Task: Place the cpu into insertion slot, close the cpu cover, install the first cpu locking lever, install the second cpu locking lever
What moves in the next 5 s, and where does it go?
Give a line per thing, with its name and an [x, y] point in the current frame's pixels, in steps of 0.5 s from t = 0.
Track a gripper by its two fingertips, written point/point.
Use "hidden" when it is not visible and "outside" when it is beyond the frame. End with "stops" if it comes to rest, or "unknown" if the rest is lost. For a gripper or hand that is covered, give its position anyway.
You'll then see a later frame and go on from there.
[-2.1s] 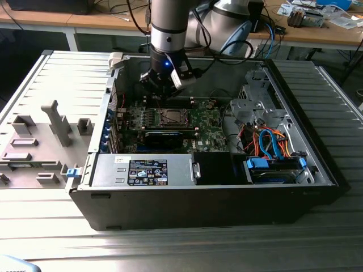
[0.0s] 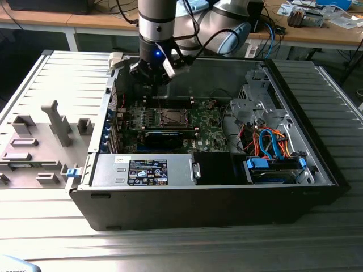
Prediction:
first metal CPU locking lever: [158, 101] [163, 102] [167, 102] [171, 103] stops
gripper: [153, 96]/[153, 96] [162, 95]/[162, 95] [167, 95]/[167, 95] [171, 97]/[171, 97] [171, 99]/[171, 99] [171, 100]/[171, 100] [171, 100]/[171, 100] stops

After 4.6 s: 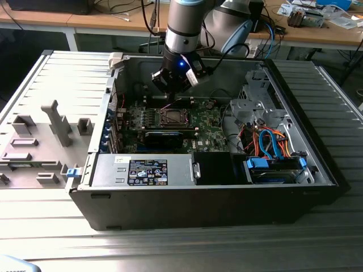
gripper: [171, 102]/[170, 102] [171, 103]/[171, 103] [173, 104]/[173, 104] [175, 105]/[175, 105] [177, 107]/[177, 107] [178, 108]/[178, 108] [178, 108]/[178, 108] [179, 110]/[179, 110] [180, 110]/[180, 110] stops

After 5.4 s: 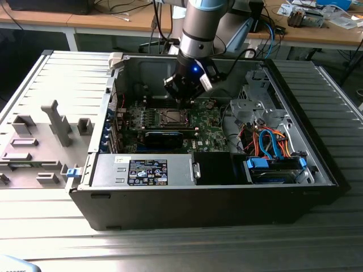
gripper: [181, 109]/[181, 109] [181, 112]/[181, 112] [182, 115]/[181, 115] [182, 109]/[182, 109] [183, 107]/[182, 107] [187, 108]/[187, 108] [187, 108]/[187, 108] [187, 109]/[187, 109] [187, 111]/[187, 111] [187, 114]/[187, 114] [184, 114]/[184, 114]

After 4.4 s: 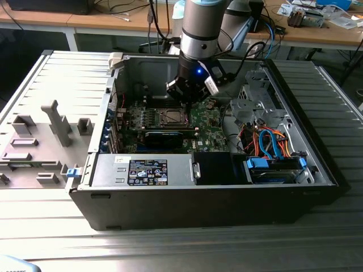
gripper: [187, 113]/[187, 113] [185, 114]/[185, 114] [180, 117]/[180, 117] [174, 120]/[174, 120] [165, 123]/[165, 123] [160, 125]/[160, 125] [160, 127]/[160, 127] [160, 127]/[160, 127] stops

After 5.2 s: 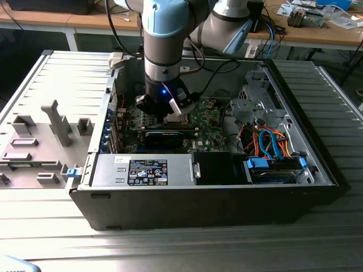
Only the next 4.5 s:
gripper: [161, 122]/[161, 122] [163, 120]/[163, 120] [168, 122]/[167, 122] [172, 123]/[172, 123] [176, 122]/[175, 122] [178, 118]/[178, 118] [179, 112]/[179, 112] [179, 106]/[179, 106] stops

